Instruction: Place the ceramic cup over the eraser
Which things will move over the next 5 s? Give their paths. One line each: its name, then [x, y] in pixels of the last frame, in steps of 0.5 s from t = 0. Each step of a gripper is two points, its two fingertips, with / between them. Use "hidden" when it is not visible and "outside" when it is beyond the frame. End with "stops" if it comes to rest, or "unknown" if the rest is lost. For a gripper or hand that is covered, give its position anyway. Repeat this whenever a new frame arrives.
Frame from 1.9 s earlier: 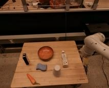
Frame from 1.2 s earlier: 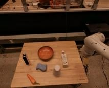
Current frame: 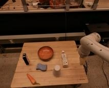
robot's right gripper: [81, 63]/[78, 51] [80, 64]/[76, 51] [78, 64]/[73, 51] [73, 64]/[69, 52] [70, 64]/[66, 52] [68, 65]/[64, 53] [66, 66]/[62, 54] [63, 67]/[59, 55] [62, 68]/[57, 56] [61, 69]/[56, 57] [60, 70]/[56, 58]

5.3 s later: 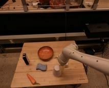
robot's right gripper: [60, 71]/[55, 59] [60, 71]/[55, 60] [60, 72]/[54, 60] [60, 73]/[54, 61] [59, 73]/[54, 62] [59, 74]/[53, 62] stops

